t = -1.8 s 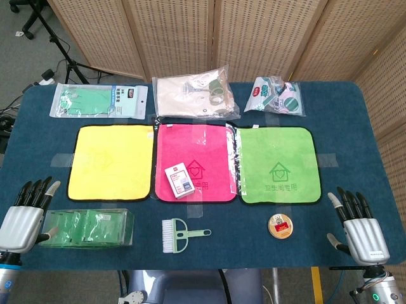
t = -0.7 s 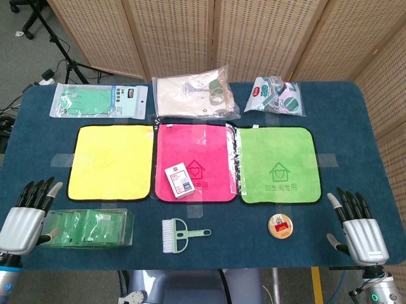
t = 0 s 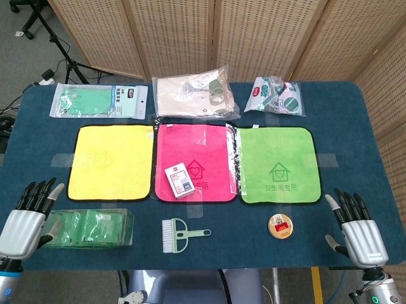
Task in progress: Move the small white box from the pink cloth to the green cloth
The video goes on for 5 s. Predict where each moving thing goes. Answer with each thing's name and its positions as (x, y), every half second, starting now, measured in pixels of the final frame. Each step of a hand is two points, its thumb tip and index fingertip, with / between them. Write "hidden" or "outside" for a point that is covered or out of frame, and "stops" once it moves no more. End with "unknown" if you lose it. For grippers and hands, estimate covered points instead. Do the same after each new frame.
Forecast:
small white box: (180, 181) (180, 181) (180, 181) (180, 181) (180, 181) (180, 181) (180, 181) (180, 181) (180, 181) (180, 179) (188, 175)
left robot hand: (60, 222)/(63, 184) (61, 217)/(64, 181) (61, 215)/(63, 179) (63, 215)/(64, 179) (64, 215)/(66, 179) (65, 215)/(68, 179) (67, 216)/(69, 180) (67, 215)/(69, 179) (67, 215)/(69, 179) (69, 217)/(71, 181) (71, 219)/(74, 183)
right robot hand: (327, 236)/(326, 195) (309, 208)/(295, 173) (275, 191)/(257, 159) (235, 183)/(219, 159) (202, 191)/(190, 179) (184, 195)/(171, 183) (175, 197)/(161, 185) (170, 198)/(157, 185) (169, 199)/(157, 189) (173, 195)/(162, 185) (182, 189)/(174, 178)

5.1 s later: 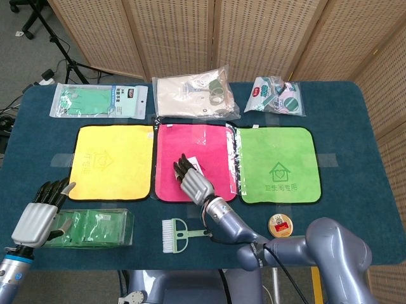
small white box: (191, 174) (200, 174) (206, 174) (210, 171) (210, 171) (212, 170) (214, 170) (224, 169) (237, 169) (251, 169) (262, 168)
left robot hand: (71, 220)/(75, 183) (70, 219)/(73, 182) (69, 219)/(72, 182) (69, 219)/(72, 182) (70, 219)/(73, 182) (71, 219)/(75, 183) (72, 220)/(75, 184) (72, 220)/(75, 184) (72, 220)/(76, 184) (75, 222)/(80, 187) (77, 225)/(83, 189)
right robot hand: (185, 187)/(177, 176) (196, 184)/(188, 173) (207, 180)/(200, 169) (223, 174)/(218, 161) (217, 177)/(211, 165) (204, 186)/(197, 175) (202, 189)/(194, 179) (212, 187)/(205, 176) (226, 182)/(220, 171) (242, 179)/(236, 167) (254, 176)/(248, 163)

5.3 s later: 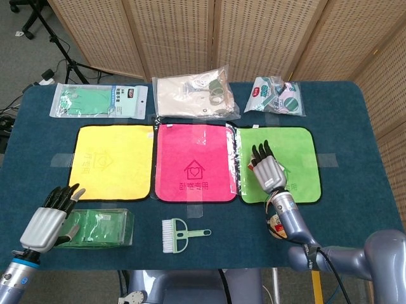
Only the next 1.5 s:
left robot hand: (78, 226)/(84, 189) (78, 226)/(84, 189) (77, 223)/(82, 187) (75, 222)/(76, 183)
right robot hand: (259, 174)/(252, 161) (255, 163)/(248, 142) (256, 181)/(240, 151) (296, 199)/(287, 167)

